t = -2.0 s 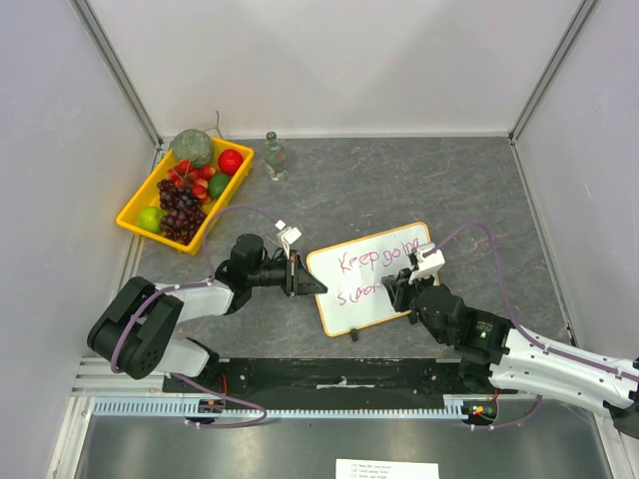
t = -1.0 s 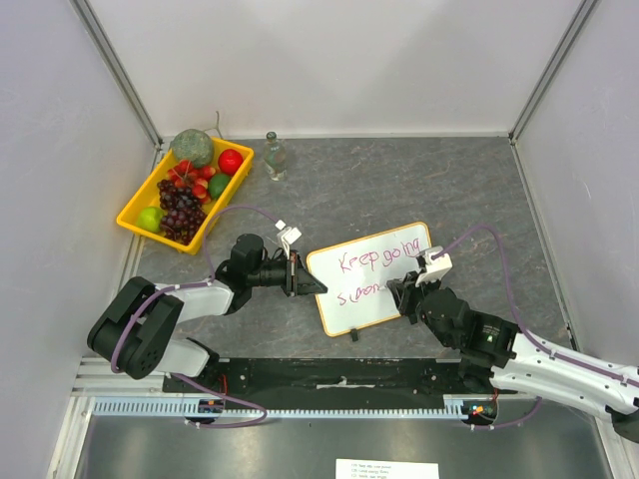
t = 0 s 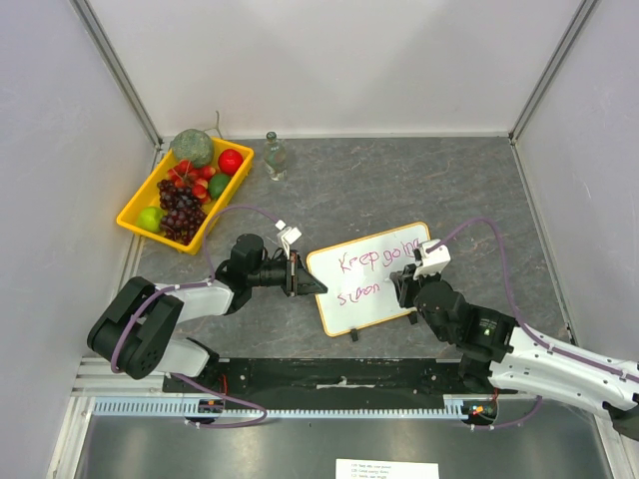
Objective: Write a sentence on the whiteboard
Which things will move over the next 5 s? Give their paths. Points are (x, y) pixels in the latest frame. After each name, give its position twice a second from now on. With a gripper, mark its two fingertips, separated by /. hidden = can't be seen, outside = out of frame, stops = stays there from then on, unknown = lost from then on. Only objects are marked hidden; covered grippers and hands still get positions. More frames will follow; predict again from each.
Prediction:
yellow-framed whiteboard: (375, 278) (375, 278) (375, 278) (375, 278) (375, 278) (375, 278) (375, 278) (375, 278) (369, 278) (355, 271) (354, 270)
white and magenta marker: (416, 272) (414, 275) (412, 276) (413, 276) (415, 274) (416, 274) (414, 274) (414, 275) (413, 271) (401, 270) (398, 270)
robot's left gripper: (325, 288)/(325, 288) (325, 288)/(325, 288) (325, 288)/(325, 288) (325, 288)/(325, 288) (325, 288)/(325, 288) (325, 288)/(325, 288) (325, 289)/(325, 289) (325, 289)/(325, 289) (318, 287)/(318, 287) (305, 283)/(305, 283) (304, 283)/(304, 283)
robot's right gripper: (394, 273)/(397, 272) (389, 276)/(392, 275) (390, 279)/(393, 278) (392, 278)/(395, 277) (395, 274)/(398, 273) (395, 275)/(398, 275) (393, 277)/(396, 276) (391, 278)/(394, 277) (392, 270)/(395, 270) (378, 271)/(381, 269) (373, 267)/(375, 266)

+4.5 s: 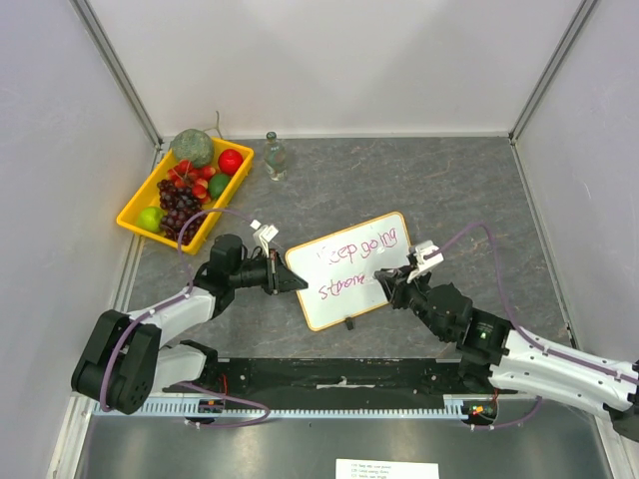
robot's left gripper: (305, 283)/(305, 283) (304, 283)/(304, 283) (304, 283)/(304, 283) (304, 283)/(304, 283) (304, 283)/(304, 283) (304, 283)/(304, 283) (304, 283)/(304, 283) (304, 283)/(304, 283) (304, 283)/(304, 283) (304, 282)/(304, 282) (292, 275)/(300, 278)
robot's right gripper: (377, 271)/(380, 270) (373, 267)/(375, 266) (373, 270)/(376, 269) (373, 270)/(376, 269) (373, 267)/(376, 266) (372, 266)/(375, 265) (372, 270)/(374, 269) (373, 274)/(375, 274) (368, 277)/(371, 276) (377, 270)/(379, 269) (385, 282)/(387, 281)

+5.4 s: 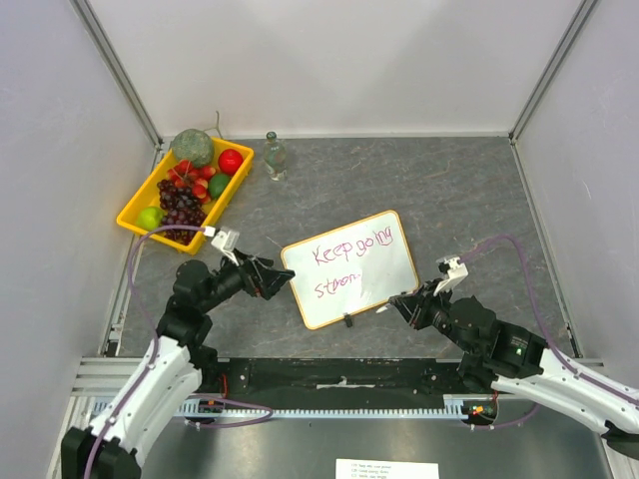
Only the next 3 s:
white and magenta marker: (404, 296) (400, 313) (396, 322) (401, 316) (392, 316) stops
robot's left gripper: (273, 261)/(292, 271) (266, 247)/(287, 254) (271, 249)/(291, 255) (273, 251)/(293, 256) (278, 255)/(297, 260) (277, 255)/(297, 258) (257, 256)/(284, 252)
robot's right gripper: (392, 298)/(394, 297) (388, 314)/(390, 314) (384, 323)/(392, 324) (385, 320)/(409, 327) (368, 317)/(397, 310) (367, 292)/(398, 282) (381, 242)/(412, 238)

